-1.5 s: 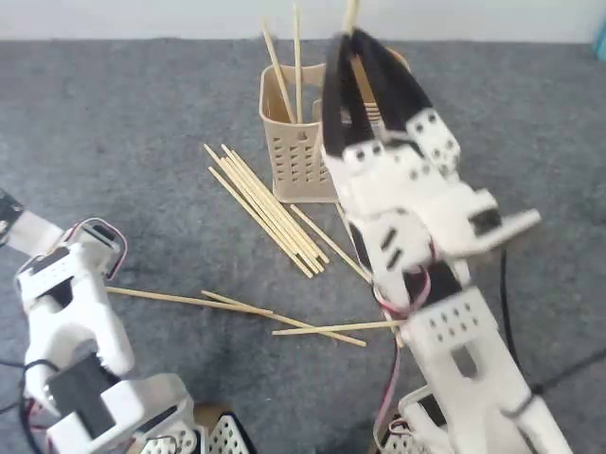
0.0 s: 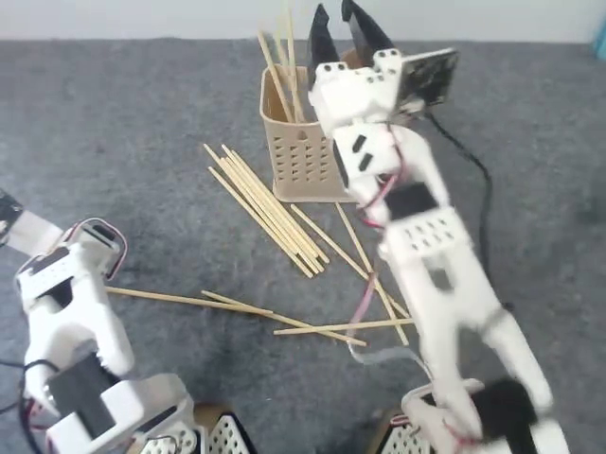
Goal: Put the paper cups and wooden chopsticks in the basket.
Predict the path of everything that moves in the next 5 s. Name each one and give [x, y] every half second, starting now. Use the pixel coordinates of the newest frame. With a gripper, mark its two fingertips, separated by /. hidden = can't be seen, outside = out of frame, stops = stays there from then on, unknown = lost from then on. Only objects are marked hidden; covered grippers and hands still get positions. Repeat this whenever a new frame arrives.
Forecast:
wooden chopstick: [284, 318] [284, 318] [284, 318] [285, 311] [286, 304] [312, 248] [354, 157] [329, 33] [298, 47] [287, 95] [280, 123]
wooden chopstick: [363, 325] [363, 325] [363, 325] [335, 318] [307, 311] [318, 253] [355, 162] [329, 37] [301, 51] [289, 98] [281, 127]
right gripper: [321, 4]/[347, 0] [321, 176]/[339, 158] [320, 348]/[332, 316] [313, 336]/[323, 313] [306, 324]/[313, 310] [311, 267]/[324, 260] [323, 178]/[347, 178] [308, 51]/[331, 50] [294, 38]/[308, 36] [306, 75]/[324, 69] [305, 159]/[326, 148]

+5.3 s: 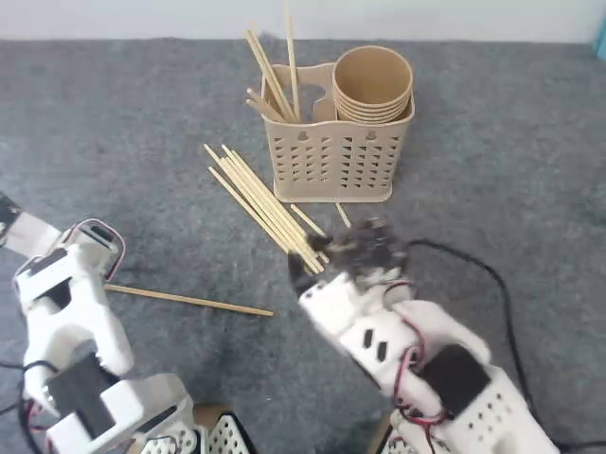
wooden chopstick: [188, 301] [188, 301] [188, 301] [191, 294] [204, 234] [233, 123] [299, 63] [300, 50] [287, 83] [296, 89] [296, 89]
left gripper: [72, 271]/[85, 265] [55, 280]/[68, 273] [47, 283]/[61, 276] [44, 285]/[58, 278] [48, 282]/[61, 276] [55, 277]/[68, 270] [55, 277]/[68, 270] [55, 277]/[69, 270] [59, 274]/[73, 268] [73, 268]/[87, 261] [116, 248]/[133, 238]
right gripper: [292, 252]/[312, 236] [239, 316]/[254, 297] [221, 314]/[230, 297] [209, 304]/[214, 296] [224, 264]/[231, 257] [261, 183]/[271, 178] [300, 117]/[311, 112] [298, 69]/[311, 63] [306, 102]/[329, 90] [344, 207]/[366, 198] [359, 278]/[382, 271]

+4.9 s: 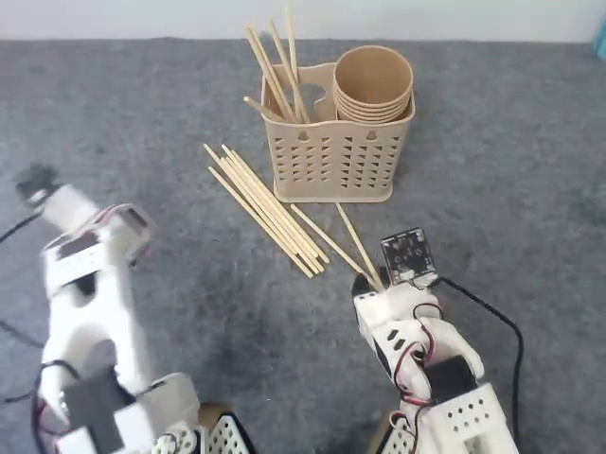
wooden chopstick: [260, 208] [260, 208] [254, 213] [245, 221] [235, 230] [217, 209] [179, 101] [214, 21] [259, 38] [281, 94] [285, 118]
wooden chopstick: [260, 222] [260, 222] [253, 221] [242, 219] [230, 218] stops
left gripper: [102, 255]/[118, 246] [170, 220]/[193, 207] [199, 203]/[220, 192] [202, 199]/[217, 191] [205, 196]/[213, 191] [190, 160]/[197, 156] [140, 49]/[152, 42] [162, 5]/[176, 3] [226, 0]/[239, 0] [257, 8]/[294, 8] [223, 49]/[285, 47]
right gripper: [359, 275]/[383, 268] [361, 289]/[381, 283] stops

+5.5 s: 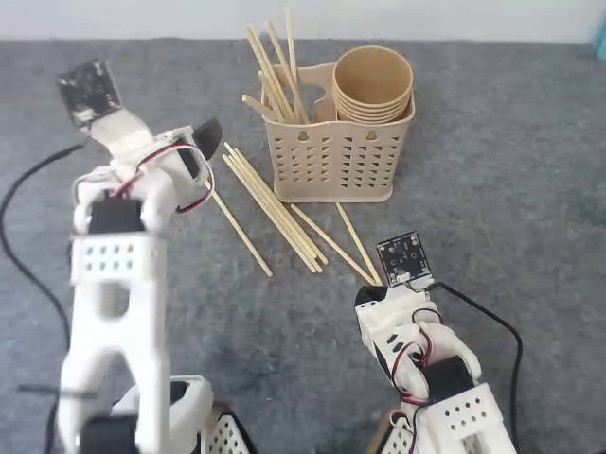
wooden chopstick: [230, 218] [230, 218] [234, 214] [233, 214] [224, 224] [222, 236] [226, 240] stops
left gripper: [166, 138]/[216, 119] [180, 195]/[214, 178] [187, 188]/[215, 174] [197, 186]/[218, 176] [201, 186]/[210, 182] [201, 184]/[209, 180] [207, 195]/[216, 191] stops
right gripper: [362, 289]/[380, 286] [362, 289]/[380, 286] [362, 289]/[380, 286] [362, 289]/[380, 286] [363, 290]/[381, 286] [369, 293]/[387, 288] [375, 291]/[393, 284] [367, 283]/[387, 276] [364, 278]/[383, 271] [368, 277]/[383, 272] [372, 276]/[383, 272]

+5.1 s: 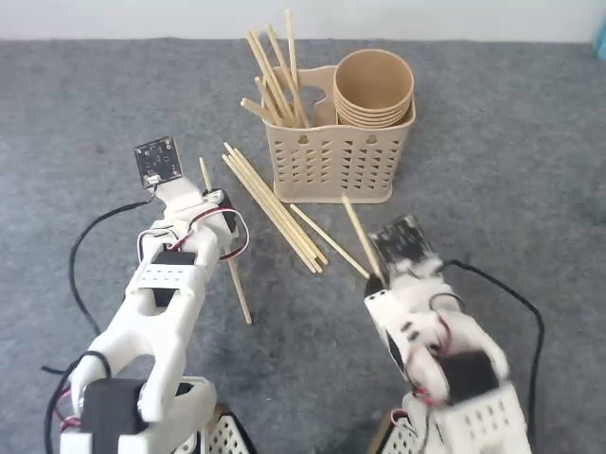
wooden chopstick: [225, 240] [225, 240] [225, 240] [223, 237] [220, 233] [219, 232] [219, 232] [198, 197] [214, 102] [268, 55] [282, 83]
wooden chopstick: [380, 277] [375, 205] [371, 133] [344, 105] [312, 88] [306, 87] stops
left gripper: [207, 194]/[216, 190] [207, 194]/[216, 190] [207, 194]/[216, 190] [204, 190]/[214, 186] [201, 186]/[211, 182] [199, 185]/[209, 181] [198, 185]/[208, 181] [172, 150]/[183, 146] [182, 26]/[193, 23] [246, 0]/[259, 0] [266, 0]/[316, 0]
right gripper: [373, 276]/[383, 272] [366, 205]/[380, 201] [359, 133]/[377, 131] [337, 84]/[364, 77] [312, 40]/[347, 29] [337, 125]/[366, 118] [374, 241]/[395, 241] [375, 286]/[395, 279] [375, 304]/[395, 294] stops

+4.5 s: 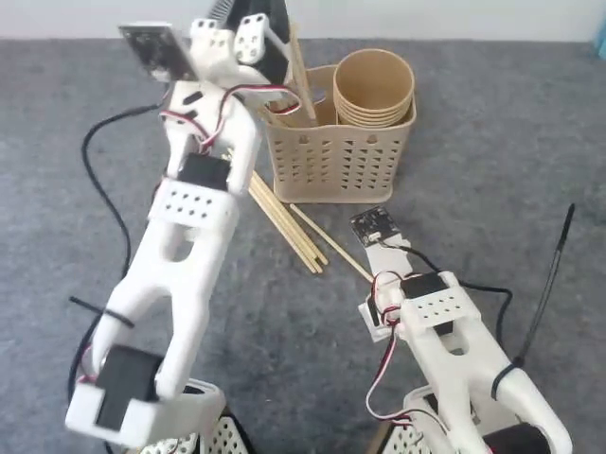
wooden chopstick: [268, 55] [282, 83] [284, 87] [287, 91] stops
wooden chopstick: [350, 261] [350, 261] [350, 261] [350, 261] [350, 261] [350, 261] [351, 266] [353, 274] [354, 235] [390, 82] [354, 41]
left gripper: [246, 0]/[259, 0] [266, 0]/[316, 0] [233, 72]/[272, 69] [200, 144]/[228, 139] [168, 217]/[184, 208] stops
right gripper: [375, 304]/[395, 294] [375, 304]/[395, 294] [373, 301]/[393, 292] [371, 299]/[391, 290] [369, 297]/[389, 288] [355, 278]/[374, 269] [349, 273]/[365, 265] [349, 277]/[359, 271] [349, 236]/[359, 230] [370, 80]/[387, 89] [344, 38]/[358, 42]

